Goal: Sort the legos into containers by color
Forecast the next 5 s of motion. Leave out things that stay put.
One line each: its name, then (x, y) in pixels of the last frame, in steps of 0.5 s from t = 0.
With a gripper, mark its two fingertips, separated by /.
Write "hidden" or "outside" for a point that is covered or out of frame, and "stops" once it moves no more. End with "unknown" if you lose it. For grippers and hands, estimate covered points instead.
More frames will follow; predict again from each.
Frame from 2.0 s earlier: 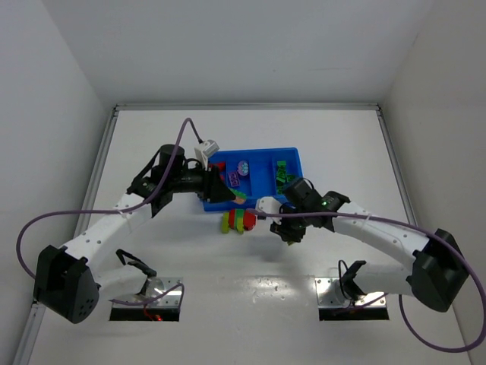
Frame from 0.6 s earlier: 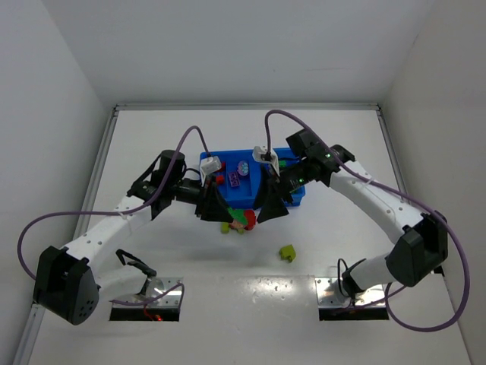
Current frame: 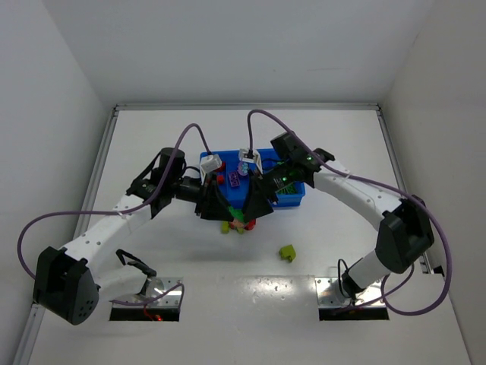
green lego brick: (237, 214) (236, 214) (238, 202) (253, 178) (287, 170) (291, 174) (290, 176) (289, 178) stops
purple lego with peach patch: (236, 223) (236, 223) (236, 224) (236, 227) (239, 208) (242, 178) (242, 174) (242, 180) (241, 186) stops
robot's left gripper: (234, 212)/(234, 218) (234, 213)/(234, 219) (234, 213)/(234, 219) (231, 220)/(231, 226) (234, 201)/(235, 207) (235, 171)/(240, 175) (237, 163)/(243, 166) (233, 160)/(246, 166) (232, 160)/(244, 170) (245, 228)/(250, 241) (285, 246)/(290, 261)
robot's right gripper: (244, 219)/(242, 211) (238, 222)/(237, 216) (238, 215)/(238, 211) (258, 174)/(258, 171) (288, 170)/(293, 166) (289, 173)/(298, 165) (288, 169)/(301, 157) (304, 217)/(310, 202) (304, 246)/(303, 228) (307, 211)/(321, 195) (323, 193)/(345, 188)

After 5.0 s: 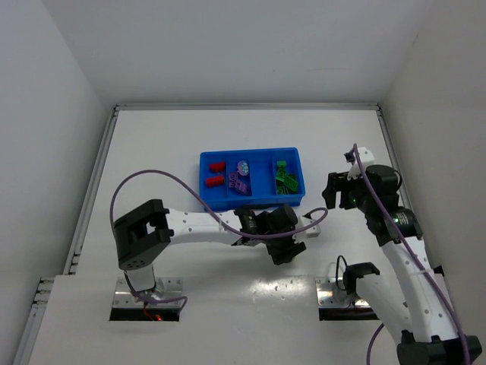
small lime lego brick: hidden (289, 254) (289, 254) (289, 249) (283, 237) (276, 223) (269, 209) (266, 196) (273, 174) (266, 175) (264, 180)
robot's left gripper: (285, 245)/(290, 260) (284, 244)/(290, 258) (282, 247)/(288, 259) (284, 247)/(288, 255) (264, 216)/(268, 225) (257, 207)/(261, 216) (257, 200)/(262, 209) (254, 195)/(259, 203) (244, 196)/(249, 204) (232, 151)/(239, 157) (234, 149)/(241, 153)
robot's right gripper: (324, 192)/(346, 188) (325, 191)/(347, 188) (325, 191)/(347, 188) (323, 191)/(346, 188) (291, 197)/(303, 195) (270, 181)/(273, 182) (262, 194)/(267, 195) (262, 196)/(265, 196) (275, 170)/(278, 171) (262, 176)/(267, 174) (256, 180)/(268, 172)

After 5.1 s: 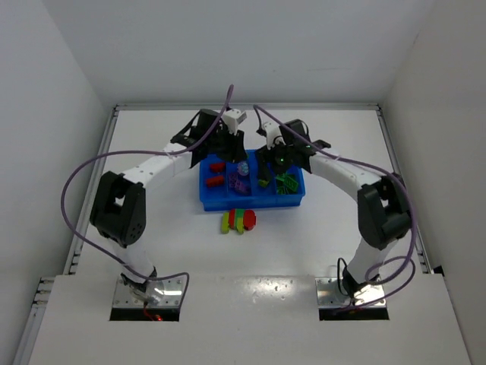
blue divided tray: (252, 179) (252, 179) (252, 179) (252, 179) (252, 178) (251, 172) (250, 166) stops
green lego brick: (289, 180) (289, 180) (289, 180) (289, 180) hidden hidden hidden hidden (287, 168) stops
purple lego with peach patch: (241, 186) (241, 186) (241, 186) (241, 186) hidden (240, 180) (240, 174) stops
small lime lego brick: (264, 181) (264, 181) (264, 182) (264, 182) (264, 181) (264, 175) (263, 169) stops
robot's left gripper: (241, 154)/(247, 157) (258, 163)/(266, 167) (253, 164)/(261, 170) (229, 205)/(230, 209) (220, 212)/(221, 215) (218, 198)/(220, 201) (212, 192)/(222, 208) (213, 209)/(222, 228) (220, 214)/(231, 226) (223, 223)/(233, 232) (222, 227)/(230, 233)
robot's right gripper: (259, 175)/(271, 167) (290, 160)/(308, 150) (286, 181)/(296, 173) (281, 214)/(283, 207) (278, 211)/(280, 204) (278, 201)/(282, 193) (273, 203)/(281, 187) (276, 212)/(283, 192) (278, 213)/(286, 194) stops

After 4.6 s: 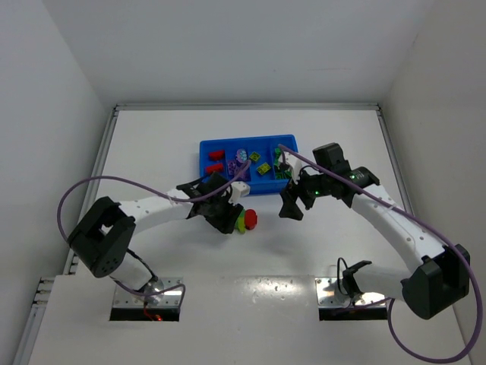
long lime lego brick: hidden hidden hidden hidden hidden hidden (220, 183) (207, 177) (223, 185) (249, 180) (264, 188)
rounded red lego: (251, 219) (251, 219) (250, 220) (248, 212) (251, 198) (251, 196) (251, 198) (256, 204) (268, 200) (289, 188) (304, 181)
red, green and lime lego stack: (238, 220) (239, 220) (238, 219) (236, 208) (237, 196) (238, 194) (238, 197) (242, 203) (254, 198) (276, 182) (291, 173)
robot's left gripper: (223, 224)/(232, 232) (223, 226)/(231, 233) (228, 223)/(232, 227) (220, 213)/(225, 216) (224, 201)/(229, 204) (224, 201)/(230, 204) (221, 198)/(227, 201) (201, 184)/(207, 185) (221, 198)/(224, 201) (246, 178)/(247, 180) (269, 202)/(268, 202)
robot's right gripper: (280, 214)/(288, 195) (280, 214)/(289, 196) (280, 215)/(289, 196) (275, 204)/(286, 194) (262, 186)/(271, 183) (253, 195)/(261, 193) (250, 196)/(253, 195) (258, 206)/(260, 205) (268, 202)/(270, 200) (298, 182)/(302, 179) (304, 182)/(307, 180)

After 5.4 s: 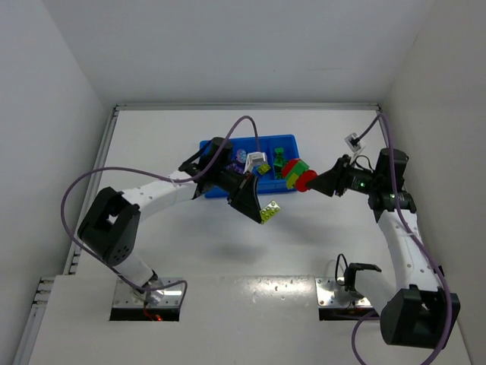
long lime lego brick: (269, 211) (261, 263) (252, 290) (263, 235) (270, 179) (265, 168) stops
rounded red lego: (306, 180) (308, 181) (307, 182) (310, 181) (314, 179) (317, 176) (318, 176) (313, 179) (299, 193) (282, 211) (279, 215)
red, green and lime lego stack: (294, 172) (295, 172) (295, 173) (298, 172) (302, 169) (307, 167) (308, 167) (303, 170) (286, 186) (267, 208) (263, 213)
robot's left gripper: (263, 221)/(262, 221) (252, 271)/(251, 272) (243, 300)/(241, 301) (270, 222)/(270, 224) (267, 181)/(272, 185) (261, 170)/(267, 172) (255, 161)/(269, 165) (246, 151)/(262, 161) (240, 194)/(245, 208) (245, 200)/(247, 214) (252, 205)/(250, 217)
robot's right gripper: (307, 182)/(310, 180) (308, 182)/(311, 180) (308, 183)/(311, 181) (309, 182)/(313, 180) (316, 178)/(320, 177) (318, 177)/(323, 176) (318, 177)/(323, 176) (317, 178)/(322, 176) (296, 197)/(298, 193) (284, 213)/(284, 208) (281, 217)/(280, 212)

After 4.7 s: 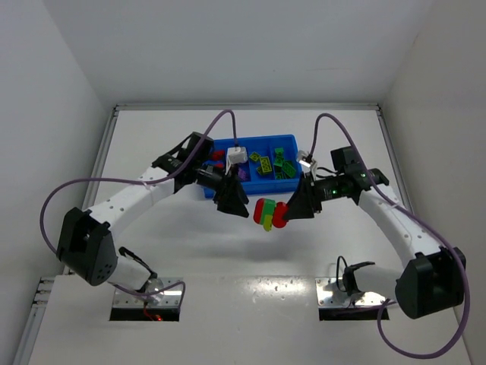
rounded red lego: (279, 215) (278, 215) (280, 212) (283, 210) (272, 191) (221, 166) (216, 171) stops
red, green and lime lego stack: (264, 213) (262, 214) (259, 215) (253, 213) (224, 191) (198, 172) (196, 169) (209, 176) (217, 181) (224, 186) (224, 186)
robot's left gripper: (249, 203)/(249, 215) (254, 206)/(252, 218) (256, 209)/(256, 214) (248, 210)/(248, 215) (218, 191)/(221, 197) (188, 172)/(195, 176) (187, 173)/(194, 175) (199, 177)/(204, 180) (216, 183)/(216, 186) stops
robot's right gripper: (282, 216)/(282, 211) (280, 217)/(279, 212) (279, 216)/(278, 211) (286, 211)/(286, 206) (278, 199)/(280, 194) (218, 163)/(222, 159) (214, 171)/(222, 164) (239, 168)/(244, 156) (246, 197)/(245, 187) (235, 198)/(234, 190) (236, 200)/(233, 191)

